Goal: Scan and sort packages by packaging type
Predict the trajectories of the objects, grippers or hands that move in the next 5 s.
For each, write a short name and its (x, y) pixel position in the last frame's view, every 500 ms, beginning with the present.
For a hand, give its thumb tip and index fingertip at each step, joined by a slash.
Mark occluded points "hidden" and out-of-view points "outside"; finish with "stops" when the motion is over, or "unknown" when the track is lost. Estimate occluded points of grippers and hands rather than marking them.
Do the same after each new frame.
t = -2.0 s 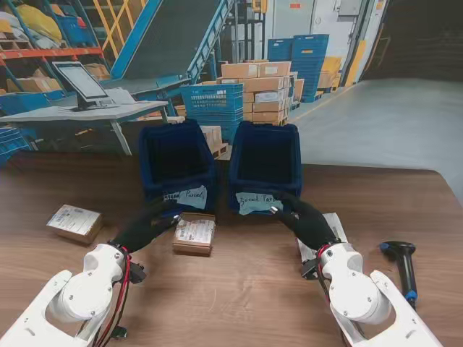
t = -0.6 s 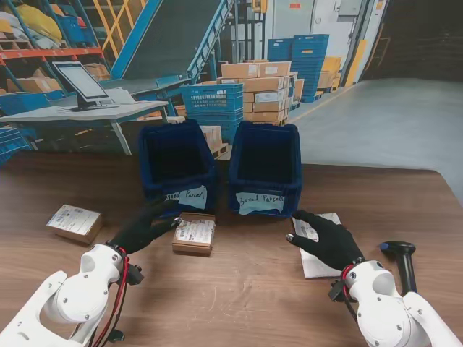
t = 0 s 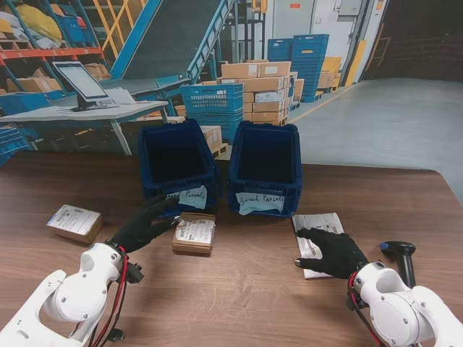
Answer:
white mailer bag: (321, 244) (321, 244) (321, 244) (321, 242) (320, 238) (318, 236) (320, 236) (327, 241) (327, 242) (316, 239) (303, 240)
left robot hand: (179, 218)/(178, 200) (180, 218)/(179, 200) (182, 220)/(181, 200) (183, 220)/(183, 201) (185, 221)/(185, 201) (186, 221)/(187, 201) (188, 222)/(189, 202) (190, 223)/(191, 203) stops
right robot hand: (295, 262)/(297, 233) (297, 268)/(297, 237) (302, 274)/(300, 244) (302, 275)/(300, 246) (306, 273)/(298, 241) (313, 269)/(297, 241) (315, 260)/(301, 242) (314, 256)/(305, 241) (313, 249)/(305, 236) (302, 241)/(294, 228) (290, 242)/(281, 228)

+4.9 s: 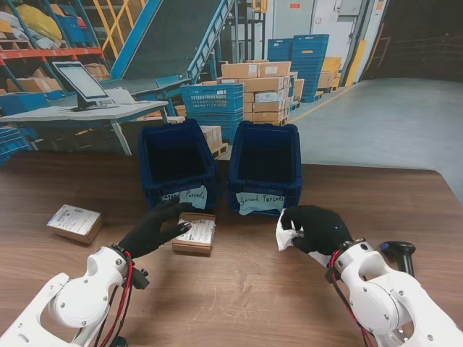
white mailer bag: (307, 239) (282, 245) (260, 250) (249, 252) (244, 252) (238, 253) (234, 259) (233, 268) stops
right robot hand: (294, 241)/(285, 227) (269, 249)/(260, 235) (248, 256)/(239, 244) (238, 260)/(228, 249) (233, 262)/(223, 251) (227, 264)/(218, 253) (222, 269)/(216, 259) (216, 273)/(210, 262) (235, 253)/(232, 239) (271, 245)/(273, 231) (311, 245)/(317, 233)

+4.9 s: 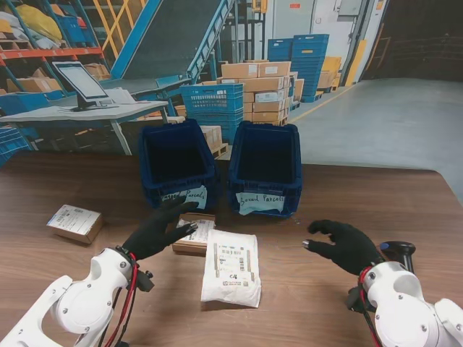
black and blue barcode scanner: (403, 265) (403, 265) (403, 265) (403, 265) (403, 265) (403, 265) (402, 265) (403, 262) (399, 255) (393, 247) (387, 238)
left robot hand: (196, 226)/(198, 205) (205, 230)/(207, 208) (214, 234)/(217, 211) (220, 237)/(223, 214) (221, 239)/(224, 216) (220, 241)/(224, 218) (218, 241)/(223, 218) (215, 241)/(220, 219) (213, 241)/(218, 219) stops
right robot hand: (304, 244)/(310, 231) (339, 252)/(347, 240) (374, 260)/(385, 250) (400, 266)/(414, 259) (408, 268)/(424, 264) (401, 266)/(414, 261) (394, 262)/(403, 256) (393, 261)/(396, 252) (392, 259)/(390, 246) (389, 257)/(384, 240) (386, 254)/(377, 233)

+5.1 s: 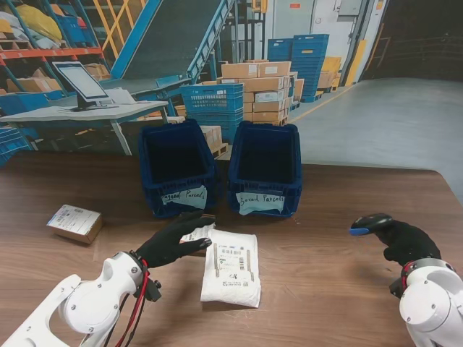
black and blue barcode scanner: (386, 238) (358, 228) (321, 220) (292, 228) (277, 236) (270, 244) (265, 249) (262, 252) (260, 254) (267, 241) (275, 230)
left robot hand: (211, 241)/(215, 220) (208, 239)/(212, 218) (205, 234)/(209, 212) (203, 232)/(207, 210) (202, 231)/(205, 208) (202, 231)/(205, 208) (202, 231)/(205, 208) (202, 231)/(205, 208) (203, 231)/(207, 209) (207, 252)/(213, 228) (207, 277)/(215, 248)
right robot hand: (386, 254)/(377, 233) (358, 247)/(350, 227) (323, 237)/(315, 219) (294, 241)/(287, 227) (280, 246)/(272, 235) (274, 254)/(266, 244) (271, 259)/(261, 249) (267, 261)/(258, 252) (265, 262)/(256, 254) (270, 251)/(263, 240) (278, 241)/(270, 229)

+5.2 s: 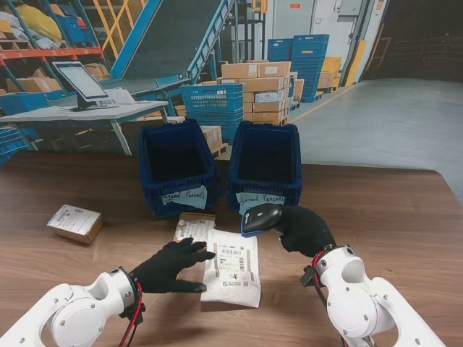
white mailer bag: (231, 268) (231, 268) (231, 268) (233, 268) (236, 266) (241, 265) (243, 265) (240, 268) (238, 264) (236, 255) (221, 227)
small labelled cardboard box: (194, 233) (194, 233) (194, 233) (194, 233) (194, 233) (200, 230) (203, 229) (202, 231) (200, 233) (197, 235) (196, 235)
black and blue barcode scanner: (278, 227) (279, 226) (279, 226) (278, 227) (279, 228) (282, 229) (283, 230) (282, 231) (282, 232) (286, 232) (287, 233)
left robot hand: (205, 288)/(215, 255) (202, 310)/(214, 270) (204, 301)/(216, 256) (209, 304)/(222, 258) (214, 303)/(229, 260) (220, 298)/(235, 263) (223, 285)/(236, 264) (221, 277)/(233, 262) (219, 270)/(230, 254) (216, 258)/(227, 242) (202, 230)/(210, 212)
right robot hand: (281, 239)/(273, 226) (281, 239)/(273, 226) (281, 239)/(273, 226) (279, 240)/(273, 226) (280, 241)/(274, 227) (282, 242)/(276, 229) (283, 243)/(277, 230) (282, 243)/(277, 231) (282, 244)/(277, 232) (284, 246)/(279, 232) (286, 247)/(281, 233)

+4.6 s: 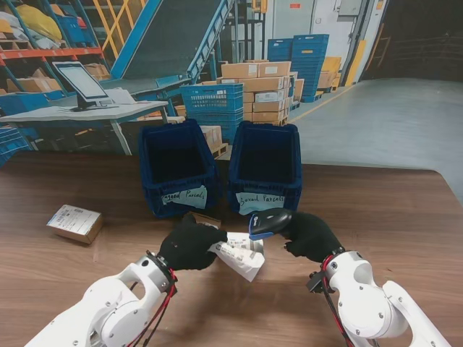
white mailer bag: (236, 253) (216, 218) (196, 182) (179, 149) (173, 144) (172, 143) (171, 142) (173, 142) (173, 141) (177, 148) (185, 162)
black and blue barcode scanner: (287, 232) (288, 234) (288, 235) (286, 235) (287, 236) (291, 238) (294, 240) stops
left robot hand: (216, 255)/(226, 239) (197, 221)/(205, 203) (179, 187)/(183, 166) (164, 157)/(167, 136) (161, 152)/(166, 131) (162, 150)/(165, 130) (162, 149)/(165, 129) (168, 149)/(171, 128) (172, 148)/(173, 127) (173, 144)/(171, 126) (172, 145)/(169, 127)
right robot hand: (285, 246)/(280, 232) (286, 248)/(281, 234) (287, 250)/(282, 235) (284, 250)/(279, 235) (285, 250)/(281, 236) (288, 253)/(284, 238) (291, 255)/(287, 240) stops

